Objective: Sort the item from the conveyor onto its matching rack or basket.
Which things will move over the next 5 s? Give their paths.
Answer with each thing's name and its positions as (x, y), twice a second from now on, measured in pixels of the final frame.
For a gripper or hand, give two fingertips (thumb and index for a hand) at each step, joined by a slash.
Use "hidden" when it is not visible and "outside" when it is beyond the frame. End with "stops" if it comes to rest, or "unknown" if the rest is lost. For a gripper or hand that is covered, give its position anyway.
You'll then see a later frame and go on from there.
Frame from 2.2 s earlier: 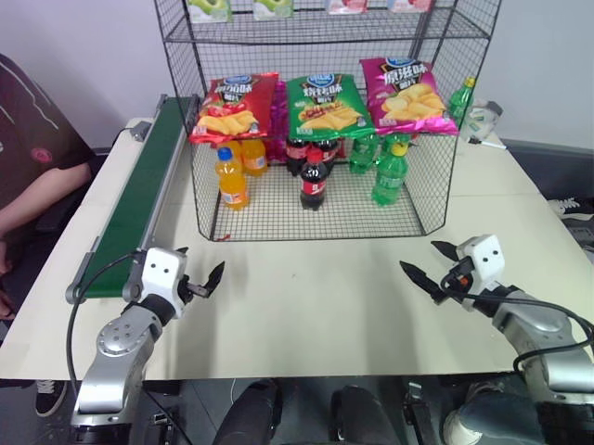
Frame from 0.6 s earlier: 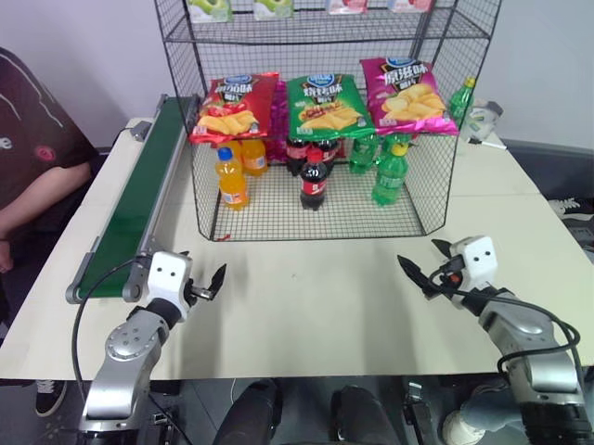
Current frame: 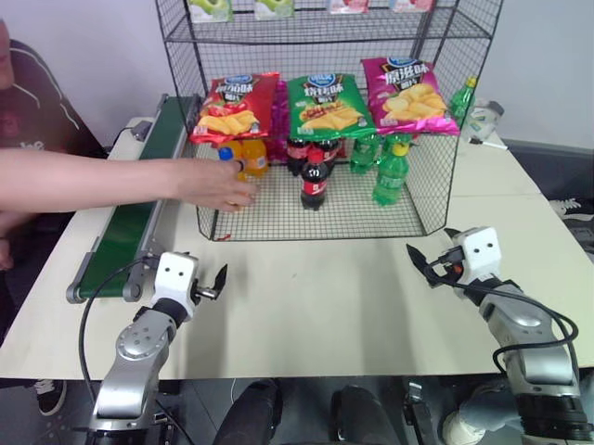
orange soda bottle with blue cap: (232, 180) (237, 183) (111, 130) (123, 100) (166, 84) (160, 94) (155, 103) (150, 113) (144, 126) (136, 141) (129, 156)
left gripper: (189, 252)/(227, 264) (198, 250)/(235, 263) (199, 250)/(236, 263) (170, 247)/(211, 254) (126, 243)/(173, 240) (114, 246)/(162, 244) (111, 247)/(161, 246) (107, 247)/(156, 247) (98, 247)/(149, 246) (91, 245)/(143, 243) (85, 244)/(138, 241)
right gripper: (407, 244)/(444, 228) (402, 250)/(438, 234) (400, 248)/(437, 231) (395, 248)/(430, 229) (387, 247)/(422, 228) (380, 247)/(413, 227) (368, 248)/(398, 228) (346, 257)/(371, 232) (332, 264)/(355, 235) (327, 269)/(350, 239) (322, 274)/(344, 243)
human hand on the right: (243, 165)/(259, 189) (241, 164)/(256, 181) (102, 96)/(121, 96) (115, 70)/(131, 64) (162, 63)/(175, 55) (74, 173)/(82, 175) outside outside outside outside outside

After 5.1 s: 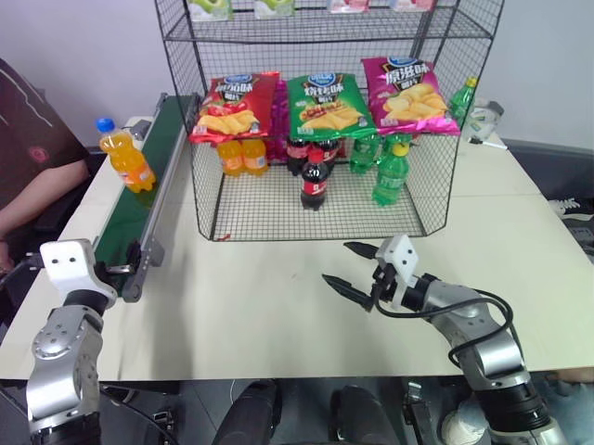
orange soda bottle with blue cap: (127, 159) (116, 177) (106, 196) (96, 215) (91, 229) (114, 203) (186, 196) (253, 193) (249, 193) (243, 198) (243, 198)
left gripper: (84, 244)/(136, 240) (79, 237)/(132, 233) (73, 230)/(127, 226) (67, 223)/(122, 219) (72, 222)/(113, 217) (98, 196)/(139, 195) (171, 190)/(207, 191) (240, 188)/(269, 189) (235, 185)/(268, 186) (224, 189)/(261, 189) (190, 207)/(231, 207)
right gripper: (321, 274)/(343, 244) (320, 275)/(341, 244) (319, 275)/(341, 244) (318, 275)/(341, 244) (316, 277)/(337, 245) (319, 277)/(341, 246) (333, 267)/(357, 236) (346, 257)/(373, 227) (347, 259)/(375, 228) (344, 261)/(372, 230) (344, 261)/(370, 229)

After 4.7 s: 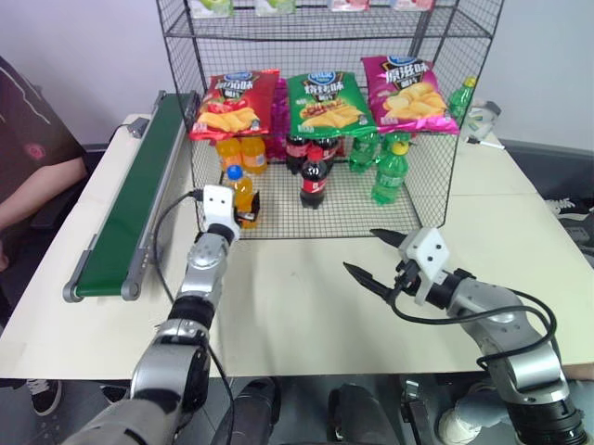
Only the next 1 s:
left gripper: (220, 191)/(258, 190) (170, 218)/(214, 218) (131, 241)/(178, 242)

